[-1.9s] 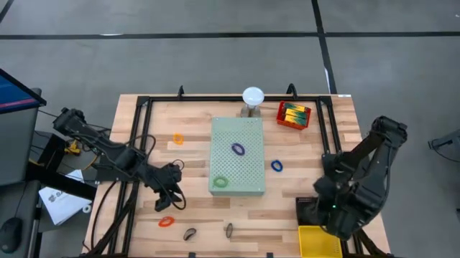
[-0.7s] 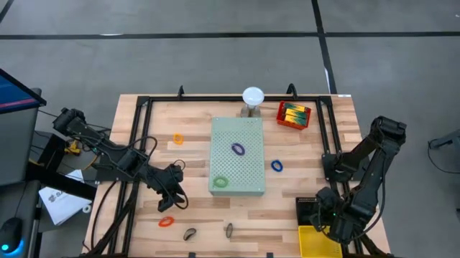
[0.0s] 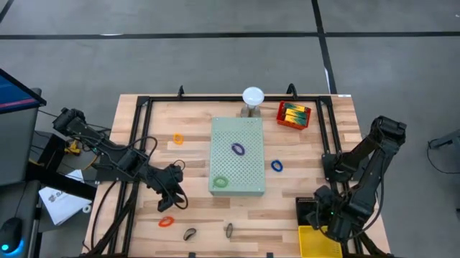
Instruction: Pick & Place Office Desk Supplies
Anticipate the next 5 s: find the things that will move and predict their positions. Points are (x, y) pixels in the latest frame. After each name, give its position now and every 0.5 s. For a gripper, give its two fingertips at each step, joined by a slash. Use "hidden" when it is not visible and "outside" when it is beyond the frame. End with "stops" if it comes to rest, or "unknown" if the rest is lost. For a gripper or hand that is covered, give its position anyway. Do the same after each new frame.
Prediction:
robot's left gripper: (183, 195)/(183, 201) (156, 173)/(161, 179) (157, 172)/(165, 176) (160, 174)/(168, 177) (164, 176)/(165, 176) (184, 179)/(184, 179) (195, 195)/(195, 195) (197, 200)/(197, 200) (209, 182)/(209, 182) (229, 175)/(229, 175) (235, 170)/(235, 170)
robot's right gripper: (315, 214)/(324, 208) (311, 211)/(320, 206) (310, 210)/(319, 205) (310, 211)/(319, 205) (310, 211)/(319, 206) (309, 212)/(318, 207) (297, 214)/(305, 209) (262, 203)/(268, 198) (238, 180)/(242, 175) (234, 172)/(238, 168) (234, 170)/(237, 167)

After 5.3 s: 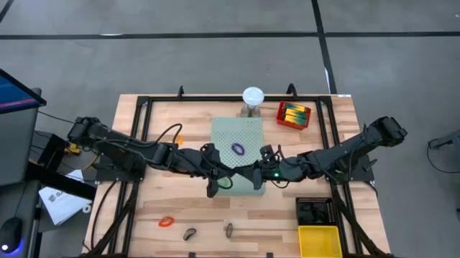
robot's left gripper: (235, 171)/(235, 171) (231, 178)/(231, 179) (203, 171)/(203, 174) (181, 167)/(182, 170) (178, 173)/(179, 175) (183, 173)/(184, 176) (187, 173)/(189, 176) (190, 174)/(191, 176) (189, 180)/(190, 182) (173, 211)/(171, 216) (184, 222)/(181, 234)
robot's right gripper: (235, 170)/(236, 169) (235, 166)/(235, 166) (234, 158)/(234, 158) (245, 191)/(245, 191) (294, 221)/(294, 221) (325, 211)/(325, 211) (326, 206)/(326, 206) (327, 209)/(330, 207) (321, 213)/(330, 207) (309, 214)/(317, 208) (302, 219)/(310, 214)

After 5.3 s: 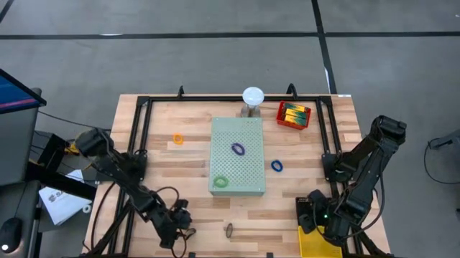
dark gray carabiner clip: (190, 234) (191, 226) (198, 213) (216, 188) (227, 171) (230, 168) (232, 164) (232, 159) (233, 160) (236, 158) (254, 184)
robot's left gripper: (188, 226)/(185, 236) (191, 225)/(190, 227) (199, 211)/(199, 211) (220, 177)/(220, 177) (231, 167)/(231, 167) (233, 163)/(233, 163) (233, 160)/(233, 160) (234, 154)/(234, 154) (234, 154)/(234, 154) (233, 175)/(233, 178) (205, 197)/(204, 201)
robot's right gripper: (300, 222)/(309, 217) (298, 221)/(307, 217) (278, 215)/(284, 211) (254, 199)/(256, 193) (242, 181)/(245, 176) (235, 174)/(236, 169) (233, 170)/(235, 165) (232, 167)/(234, 163) (233, 165)/(233, 165) (237, 161)/(237, 161) (247, 181)/(247, 181)

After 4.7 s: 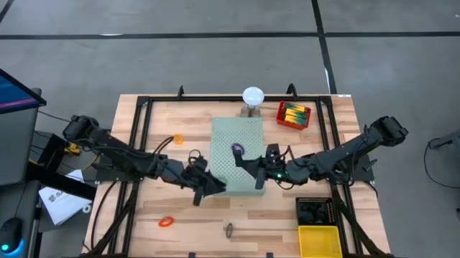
dark gray carabiner clip: (237, 157) (265, 202) hidden hidden hidden hidden hidden (292, 198) (285, 208) stops
robot's left gripper: (226, 185)/(226, 189) (191, 198)/(189, 203) (188, 186)/(188, 191) (189, 179)/(189, 184) (189, 179)/(189, 184) (189, 179)/(189, 184) (186, 189)/(186, 195) (174, 222)/(171, 229) (197, 242)/(188, 253) (211, 237)/(204, 249) (190, 228)/(185, 238)
robot's right gripper: (238, 161)/(238, 161) (261, 204)/(261, 204) (311, 220)/(311, 220) (322, 220)/(322, 220) (323, 217)/(324, 216) (320, 213)/(330, 208) (312, 206)/(323, 200) (293, 201)/(302, 197) (287, 211)/(295, 207) (286, 211)/(294, 207) (279, 218)/(287, 210)

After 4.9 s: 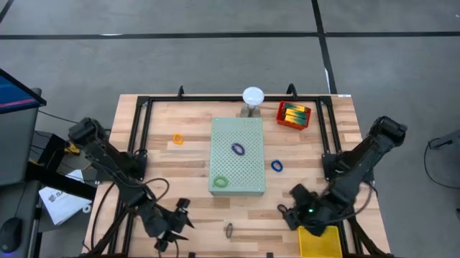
robot's left gripper: (193, 229)/(188, 240) (184, 221)/(180, 232) (183, 220)/(179, 230) (183, 221)/(179, 230) (182, 221)/(179, 230) (184, 219)/(181, 228) (185, 219)/(182, 227) (185, 219)/(182, 227) (185, 219)/(182, 227) (184, 218)/(181, 227) (180, 221)/(175, 235)
robot's right gripper: (283, 217)/(291, 210) (275, 211)/(281, 201) (277, 213)/(283, 202) (279, 209)/(279, 209) (288, 214)/(288, 214) (311, 216)/(311, 216) (312, 205)/(316, 203) (308, 208)/(319, 202) (311, 207)/(313, 206) (290, 212)/(293, 210) (266, 226)/(275, 221)

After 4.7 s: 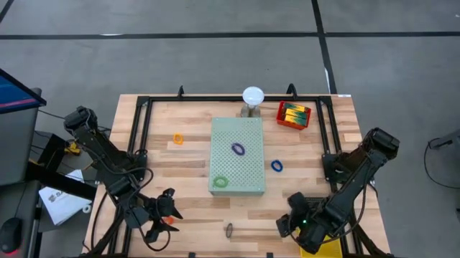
robot's left gripper: (182, 219)/(179, 230) (178, 224)/(172, 238) (181, 221)/(176, 235) (181, 220)/(177, 234) (181, 221)/(177, 234) (181, 222)/(177, 234) (181, 221)/(178, 233) (183, 219)/(180, 231) (186, 216)/(183, 228) (186, 215)/(184, 227) (181, 216)/(178, 228)
robot's right gripper: (279, 219)/(286, 216) (257, 232)/(265, 227) (234, 238)/(245, 233) (226, 234)/(237, 229) (228, 227)/(233, 224) (232, 225)/(232, 224) (280, 223)/(280, 223) (308, 222)/(308, 222) (311, 212)/(311, 212) (310, 211)/(314, 210) (297, 204)/(309, 200)

